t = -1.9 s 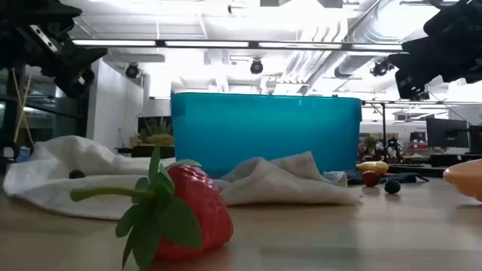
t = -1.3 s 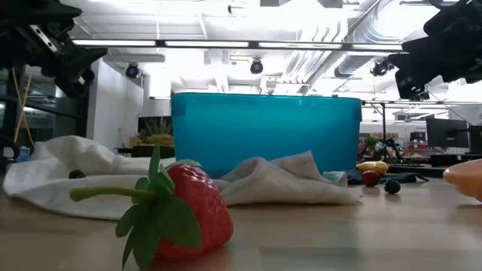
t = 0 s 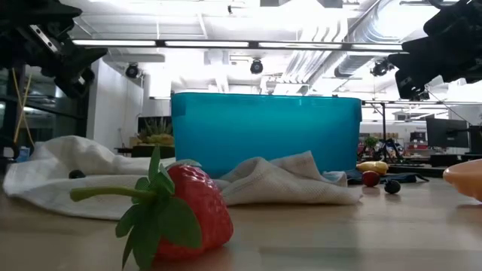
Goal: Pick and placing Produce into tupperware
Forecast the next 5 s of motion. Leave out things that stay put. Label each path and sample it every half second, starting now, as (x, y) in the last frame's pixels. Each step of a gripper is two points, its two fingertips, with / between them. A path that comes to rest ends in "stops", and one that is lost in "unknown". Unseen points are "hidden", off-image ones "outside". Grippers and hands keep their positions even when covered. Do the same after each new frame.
robot's left gripper: (104, 49)/(77, 13) (112, 54)/(93, 20) (109, 57)/(98, 18) (114, 62)/(113, 29) (121, 72)/(121, 42) (122, 78)/(123, 50) (122, 72)/(122, 43) outside (113, 14)/outside outside outside
robot's right gripper: (401, 51)/(389, 61) (401, 51)/(389, 61) (377, 68)/(371, 74) (373, 49)/(370, 63) outside outside outside outside outside outside outside

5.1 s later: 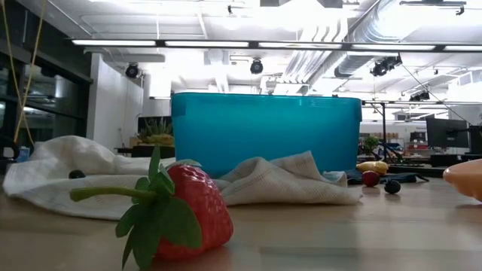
yellow banana: (372, 168) (372, 168) (372, 168) (372, 168) (372, 168) (372, 168) (372, 168) (372, 168) (373, 168) (381, 167) (384, 166)
robot's right gripper: outside (362, 5)/(370, 9) (344, 44)/(350, 46) (382, 72)/(390, 72) (400, 105)/(409, 107) (379, 118)/(394, 120) (367, 137)/(382, 139) (365, 153)/(380, 153) (362, 163)/(376, 162) (367, 170)/(381, 168) (369, 174)/(383, 171)

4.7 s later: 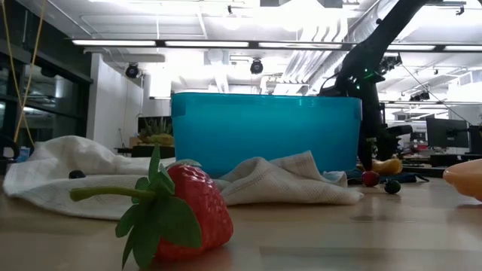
yellow banana: (383, 166) (385, 165) (375, 154) (349, 128) (324, 102) (301, 65) (289, 38) hidden hidden hidden hidden
robot's right gripper: (368, 173)/(383, 171) (370, 174)/(383, 172) (372, 173)/(382, 172) (356, 151)/(366, 151) (317, 111)/(326, 114) (285, 59)/(292, 64) (267, 15)/(271, 23) outside outside outside outside

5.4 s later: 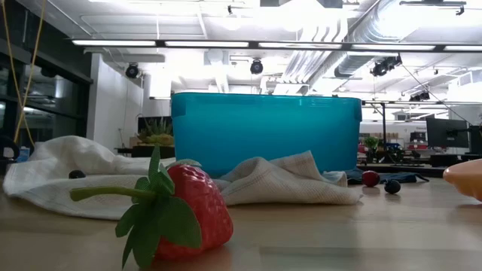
yellow banana: hidden (257, 21) (261, 58) (261, 93) hidden hidden hidden hidden hidden hidden hidden
robot's right gripper: outside (228, 10)/(235, 26) (237, 64)/(244, 75) (237, 107)/(245, 114) (237, 123)/(246, 128) (233, 121)/(247, 129) (219, 75)/(236, 88) (266, 81)/(280, 86) (280, 92)/(294, 96) (292, 114)/(310, 115) (294, 142)/(313, 144)

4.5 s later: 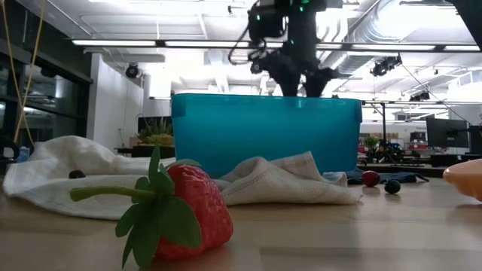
brown kiwi: hidden hidden hidden hidden hidden hidden hidden hidden (255, 80) (252, 62) (252, 42)
robot's right gripper: (292, 114)/(310, 115) (294, 142)/(313, 144) (301, 159)/(321, 161) (293, 165)/(315, 168) (295, 165)/(316, 168) (296, 165)/(315, 167) (286, 150)/(304, 154) (260, 108)/(276, 116) (248, 74)/(262, 85) (248, 54)/(259, 70) (252, 31)/(256, 54)

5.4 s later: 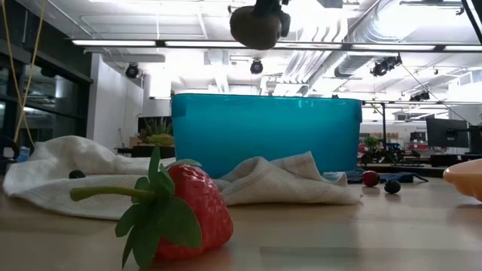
brown kiwi: (255, 28) (266, 9) (278, 0) (262, 19) (252, 55) (252, 70) (255, 73) (260, 76) (260, 76) hidden hidden
robot's right gripper: (260, 15)/(258, 41) outside/(265, 24) outside/(272, 3) (271, 2)/(256, 34) (260, 53)/(253, 73) (258, 65)/(254, 83) (259, 67)/(258, 85) (265, 71)/(264, 88) (265, 69)/(264, 88) (264, 70)/(264, 89) (260, 70)/(264, 90)

